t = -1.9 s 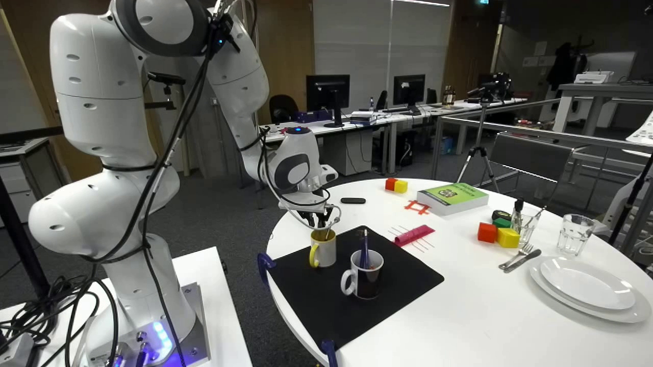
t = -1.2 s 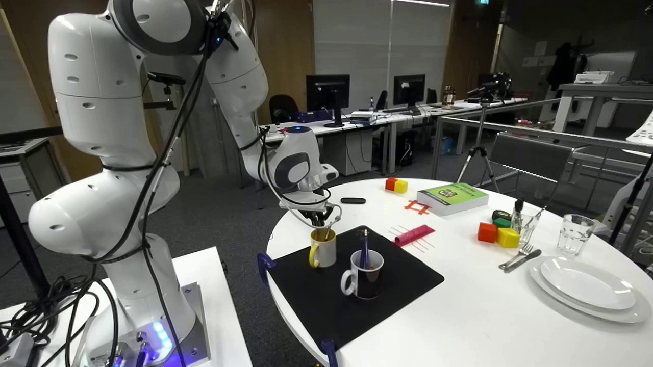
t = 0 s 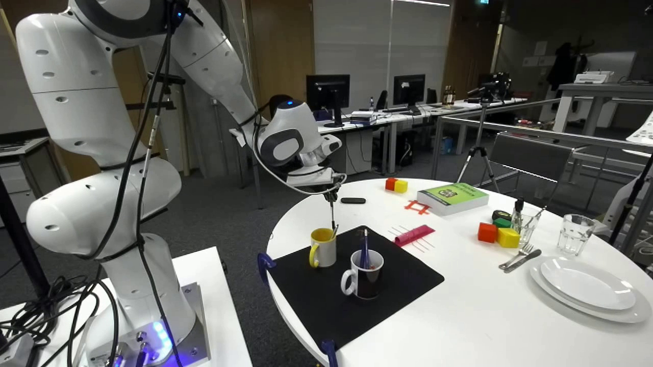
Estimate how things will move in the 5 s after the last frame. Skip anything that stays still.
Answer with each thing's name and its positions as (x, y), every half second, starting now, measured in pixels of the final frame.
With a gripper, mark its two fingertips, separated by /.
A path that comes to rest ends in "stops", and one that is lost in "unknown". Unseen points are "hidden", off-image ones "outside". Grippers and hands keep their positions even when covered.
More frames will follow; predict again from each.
black pen: (333, 214) (344, 192) (346, 189) (345, 189) (345, 193) (348, 199) (354, 205) (358, 211) (363, 216) (363, 220) (362, 223)
gripper: (336, 200)/(331, 200) (348, 179)/(343, 179) (353, 158)/(348, 158) (350, 169)/(345, 169) (350, 170)/(344, 170) (352, 177)/(347, 177) (362, 186)/(357, 186) (364, 189)/(359, 188) (367, 196)/(361, 195) (369, 200)/(363, 199) (367, 203)/(362, 202)

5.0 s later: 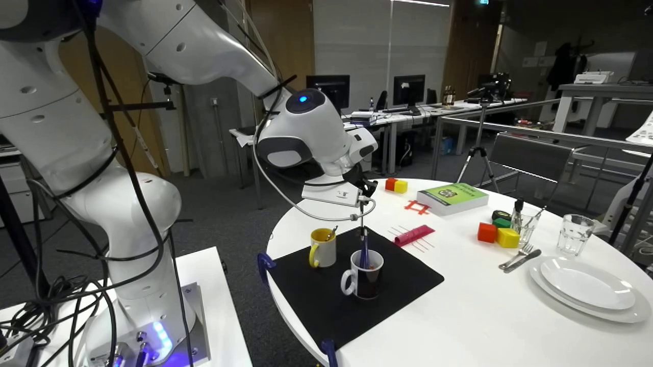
black pen: (362, 223) (363, 228) (364, 239) (365, 254) (365, 266) (361, 269) stops
gripper: (367, 203)/(362, 202) (368, 213)/(362, 212) (369, 222)/(364, 221) (366, 240)/(361, 239) (370, 252)/(360, 251) (387, 244)/(361, 241) (388, 218)/(360, 214) (368, 216)/(343, 211) (356, 226)/(333, 221) (357, 226)/(336, 220) (355, 234)/(336, 228)

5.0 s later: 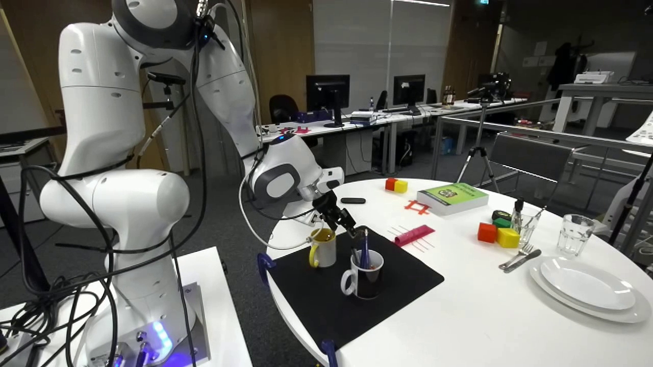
black and silver pen: (328, 242) (328, 242) (328, 242) (328, 242) (328, 242) (329, 242) (330, 236) (334, 223) (348, 197) (355, 194) (362, 192)
gripper: (355, 234)/(336, 228) (351, 231)/(334, 224) (348, 229)/(332, 221) (344, 229)/(330, 222) (341, 230)/(336, 227) (339, 228)/(337, 227) (341, 221)/(339, 219) (344, 208)/(342, 207) (358, 178)/(356, 177) (377, 152)/(375, 151) (376, 156)/(374, 155)

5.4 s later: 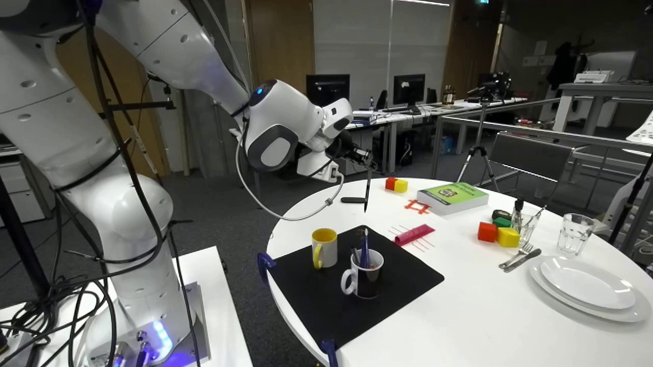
black and silver pen: (367, 190) (368, 209) (368, 222) (367, 225) (370, 223) (371, 222) (370, 226) (369, 232) (367, 237) (366, 242) (365, 246)
gripper: (376, 168)/(373, 167) (375, 187)/(373, 187) (375, 203)/(373, 202) (375, 204)/(372, 203) (377, 201)/(375, 200) (378, 200)/(375, 200) (379, 205)/(376, 204) (379, 207)/(377, 207) (374, 219)/(371, 218) (373, 221)/(370, 221) (370, 225)/(367, 224)

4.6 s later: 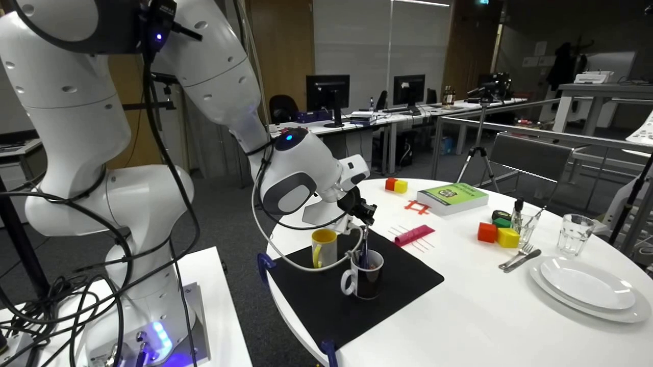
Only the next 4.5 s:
black and silver pen: (366, 243) (365, 248) (366, 267) stops
gripper: (372, 222)/(369, 221) (370, 226)/(368, 225) (377, 231)/(362, 227) (382, 229)/(356, 222) (374, 231)/(349, 224) (370, 224)/(344, 220) (371, 217)/(343, 216) (348, 185)/(322, 186) (345, 180)/(319, 182) (345, 180)/(319, 182)

